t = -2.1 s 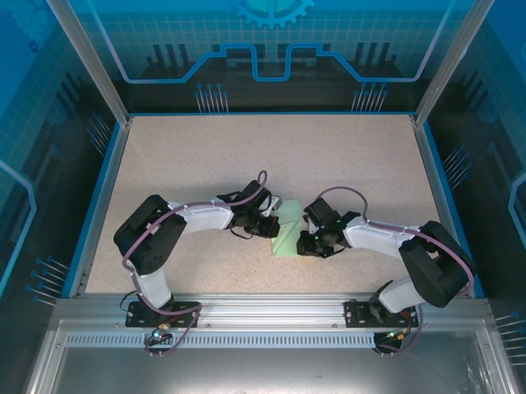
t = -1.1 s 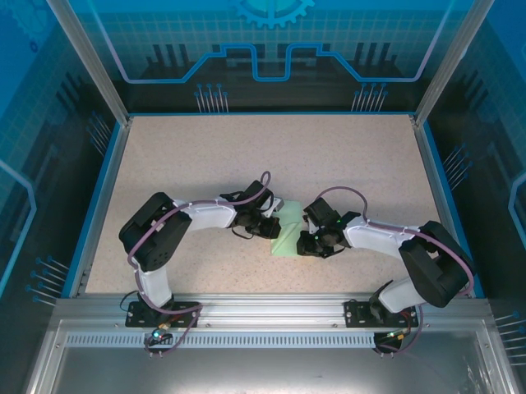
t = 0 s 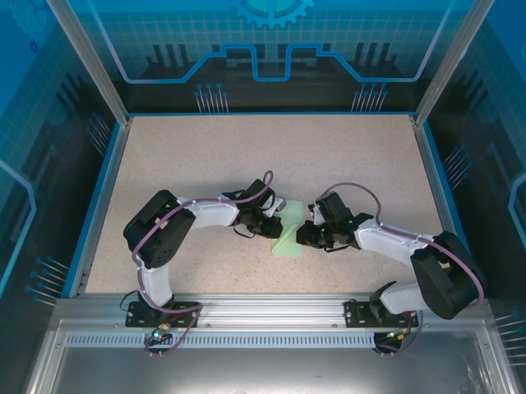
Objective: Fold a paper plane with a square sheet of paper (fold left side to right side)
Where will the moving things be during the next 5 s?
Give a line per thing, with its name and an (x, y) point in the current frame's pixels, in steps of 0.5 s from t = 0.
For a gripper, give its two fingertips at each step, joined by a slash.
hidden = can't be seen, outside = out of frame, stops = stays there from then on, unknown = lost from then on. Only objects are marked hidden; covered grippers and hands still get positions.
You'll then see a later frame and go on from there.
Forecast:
robot's left gripper: (278, 234)/(279, 235) (278, 234)/(279, 235) (278, 234)/(280, 235) (279, 234)/(281, 235) (272, 227)/(278, 229) (282, 244)/(287, 245) (280, 249)/(285, 249) (279, 248)/(283, 249) stops
robot's right gripper: (297, 239)/(300, 240) (285, 227)/(288, 228) (286, 231)/(288, 231) (289, 233)/(291, 234) (289, 234)/(292, 235) (288, 234)/(291, 235) (288, 234)/(291, 235) (288, 234)/(291, 234) (284, 234)/(286, 234) (286, 237)/(288, 237) (297, 235)/(298, 235)

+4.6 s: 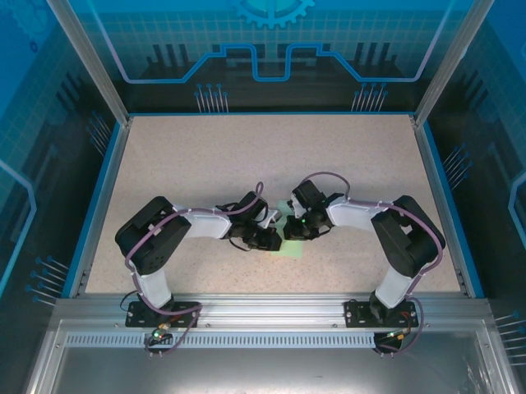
robot's left gripper: (278, 249)/(280, 249) (279, 249)/(280, 249) (279, 249)/(281, 249) (279, 249)/(281, 249) (286, 243)/(289, 243) (286, 245)/(288, 246) (281, 249)/(283, 249) (273, 250)/(275, 250) (265, 256)/(267, 256) (258, 238)/(265, 237) (257, 227)/(268, 225)
robot's right gripper: (287, 238)/(289, 238) (300, 234)/(301, 234) (309, 224)/(311, 224) (296, 233)/(298, 233) (297, 233)/(298, 233) (297, 233)/(299, 233) (297, 233)/(299, 233) (297, 233)/(299, 233) (297, 233)/(298, 233) (301, 219)/(317, 220) (295, 229)/(308, 233)

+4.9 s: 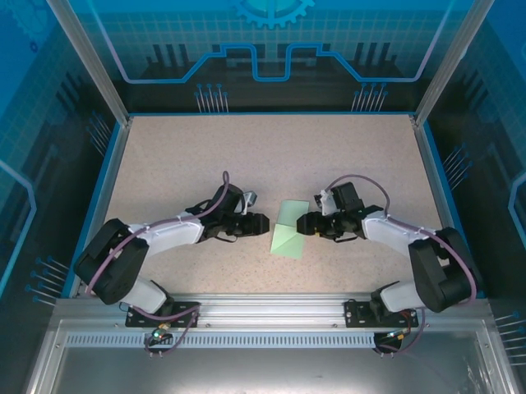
light green folded paper: (290, 229) (290, 229) (294, 222) (300, 171) (293, 174) (284, 182) (276, 186) (261, 195) (253, 213) (257, 226) (258, 227)
robot's left gripper: (258, 229)/(269, 227) (256, 224)/(267, 222) (247, 212)/(265, 210) (250, 197)/(263, 202) (272, 191)/(277, 201) (278, 194)/(279, 196) (269, 197)/(269, 197) (254, 201)/(254, 202) (245, 220)/(245, 220) (259, 235)/(261, 236) (260, 234)/(269, 239)
robot's right gripper: (297, 229)/(311, 232) (290, 228)/(299, 231) (291, 217)/(291, 217) (308, 178)/(308, 178) (296, 190)/(296, 190) (293, 191)/(293, 190) (315, 189)/(323, 186) (357, 201)/(389, 204) (360, 204)/(392, 207) (356, 207)/(387, 211) (350, 206)/(380, 210)

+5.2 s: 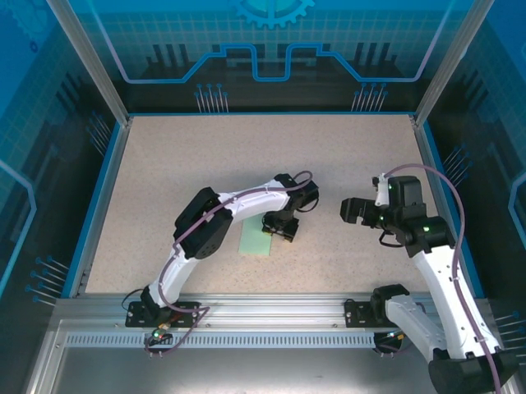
light green folded paper: (257, 226) (257, 226) (259, 225) (263, 226) (269, 231) (269, 230) (269, 229) stops
robot's left gripper: (271, 235)/(283, 240) (250, 221)/(268, 221) (241, 230)/(256, 225) (251, 230)/(254, 229) (260, 232)/(260, 232) (263, 230)/(263, 230) (262, 231)/(263, 230) (244, 231)/(254, 227) (266, 215)/(270, 214) (271, 221)/(274, 221) (271, 222)/(274, 221)
robot's right gripper: (346, 207)/(375, 210) (311, 219)/(335, 221) (297, 224)/(322, 222) (295, 227)/(319, 220) (272, 261)/(288, 233) (260, 258)/(269, 234) (265, 245)/(266, 244) (268, 249)/(268, 249) (267, 252)/(267, 252) (269, 249)/(269, 249) (277, 240)/(277, 240)

